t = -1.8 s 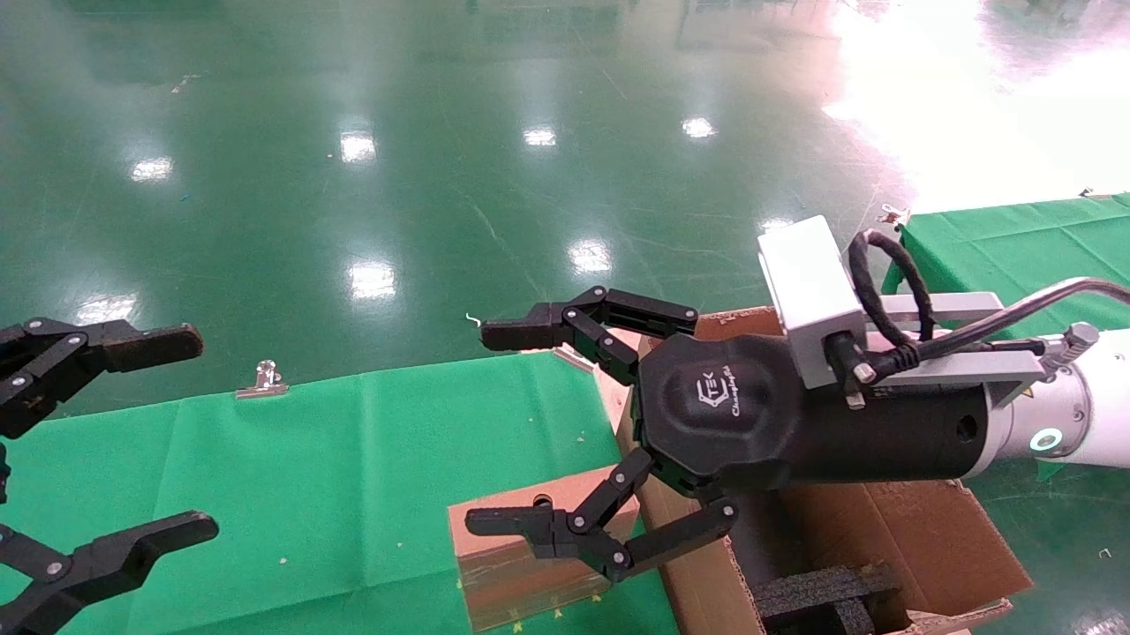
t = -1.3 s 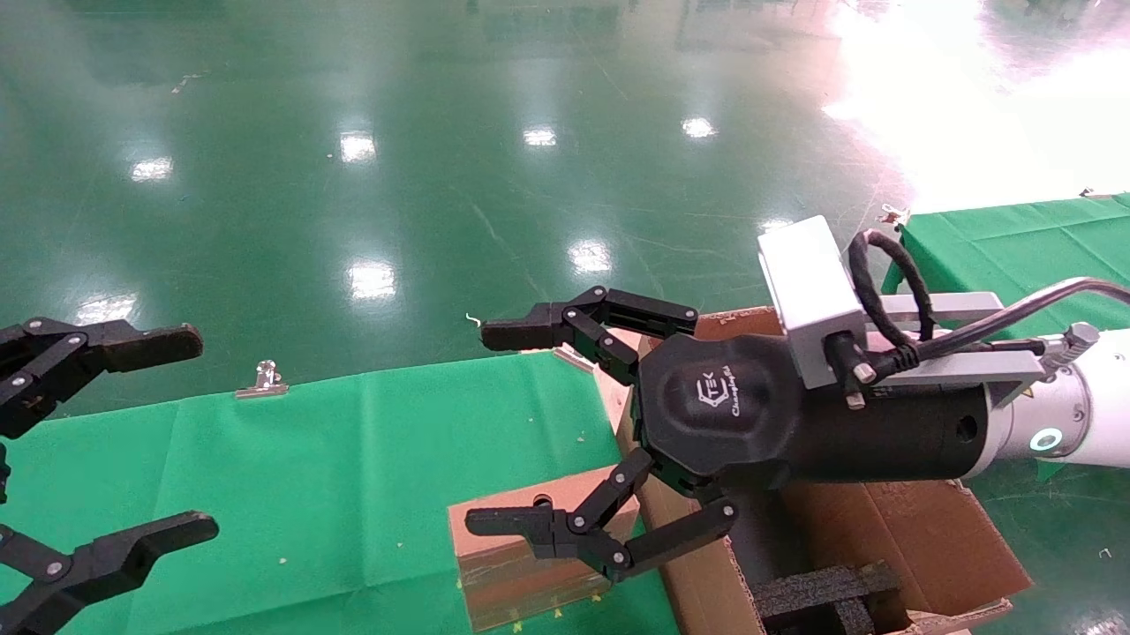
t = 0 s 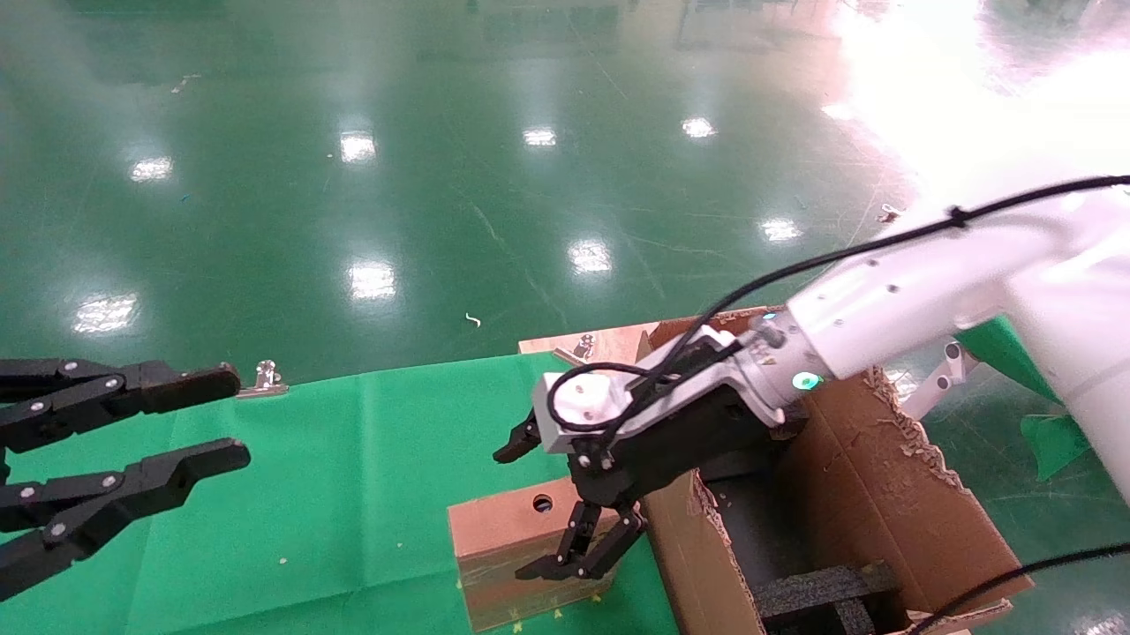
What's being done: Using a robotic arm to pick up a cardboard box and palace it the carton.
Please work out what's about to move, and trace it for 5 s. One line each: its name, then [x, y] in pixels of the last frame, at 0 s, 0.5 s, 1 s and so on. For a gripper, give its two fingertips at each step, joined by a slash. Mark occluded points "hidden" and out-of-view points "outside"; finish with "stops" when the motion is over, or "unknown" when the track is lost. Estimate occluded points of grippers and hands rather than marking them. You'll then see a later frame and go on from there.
small brown cardboard box: [540, 549] [540, 549] [540, 549] [541, 550] [543, 557] [553, 494] [575, 328] [710, 292] [878, 369] [897, 395] [900, 413]
robot's left gripper: [110, 482]/[101, 407] [115, 452]/[113, 431] [115, 447]/[113, 434] [113, 470]/[106, 415] [96, 513]/[82, 387] [78, 539]/[63, 375] stops
robot's right gripper: [525, 564]/[506, 475] [559, 561]/[529, 484] [562, 569]/[528, 494] [557, 566]/[527, 500] [547, 557]/[528, 515] [530, 464]/[519, 433] [561, 276]/[552, 240] [706, 275]/[701, 241] [854, 349]/[854, 318] [878, 364]/[893, 343] [895, 391]/[917, 382]

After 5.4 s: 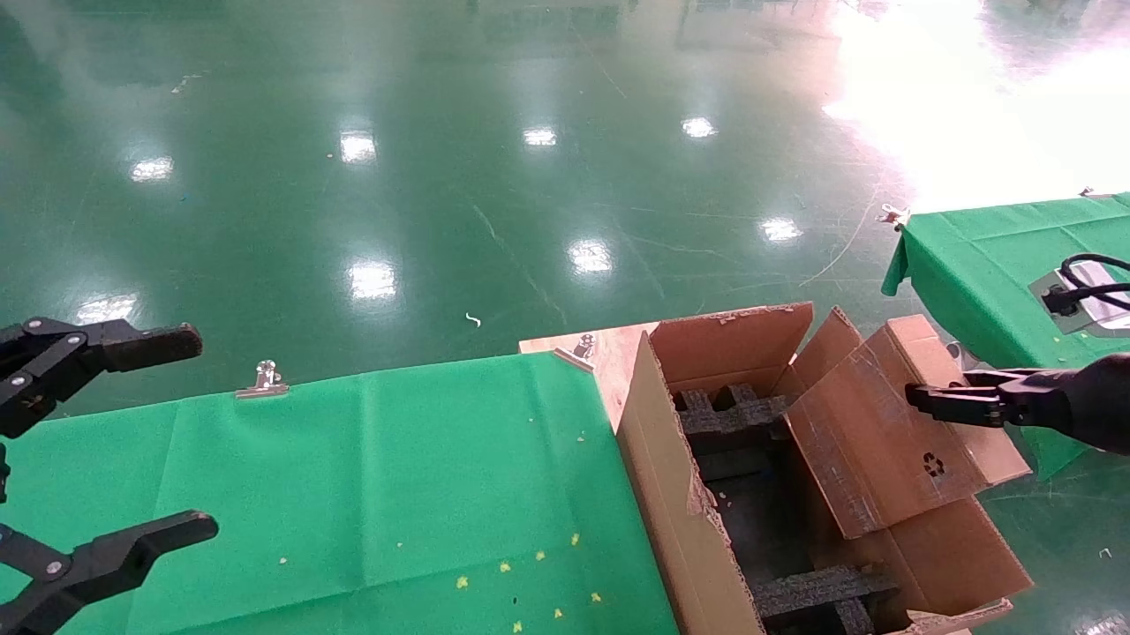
small brown cardboard box: [902, 427] [901, 432] [897, 448] [887, 456] [871, 468] [857, 480] [851, 489] [847, 497] [846, 502] [845, 502] [833, 504]
robot's right gripper: [902, 399]/[925, 392] [904, 410]/[928, 404] [900, 416]/[925, 410] [888, 424]/[912, 418] [867, 441]/[890, 435] [854, 461]/[875, 455] [847, 483]/[867, 476] [840, 502]/[856, 497] [839, 506]/[853, 501] [837, 511]/[856, 504] [830, 502]/[866, 489]

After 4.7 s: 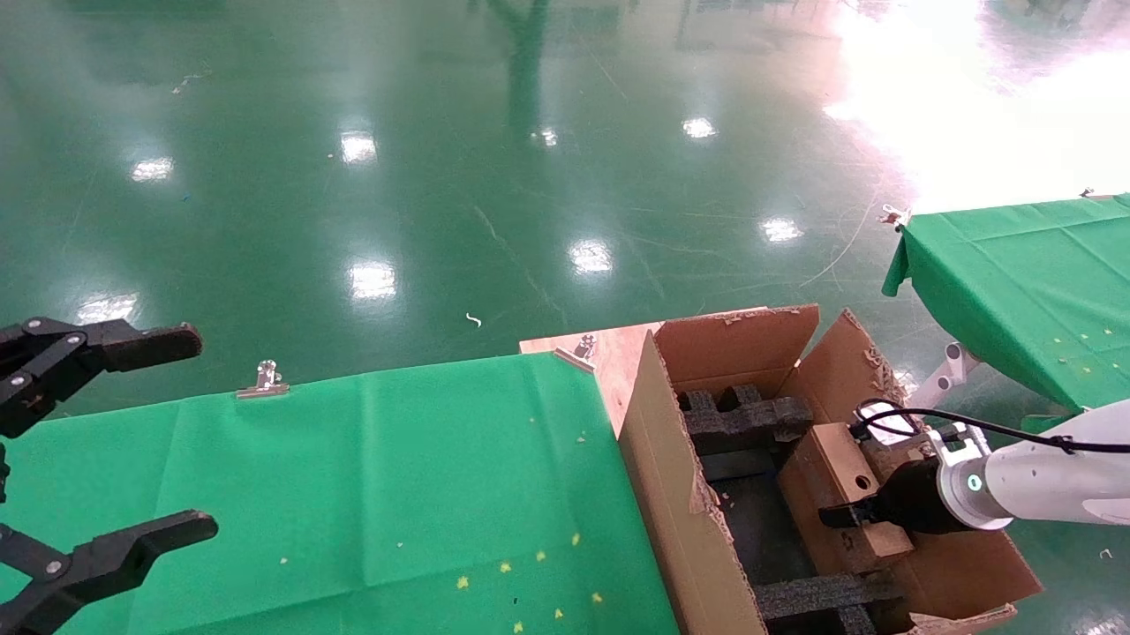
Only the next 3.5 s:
small brown cardboard box: [844, 501] [825, 505] [814, 508] stops
robot's right gripper: [835, 509]/[860, 501] [825, 491]/[868, 475] [771, 385]/[822, 366] [667, 307]/[718, 284] [636, 310]/[685, 284] [557, 342]/[601, 301] [488, 384]/[524, 320] [455, 440]/[478, 340]

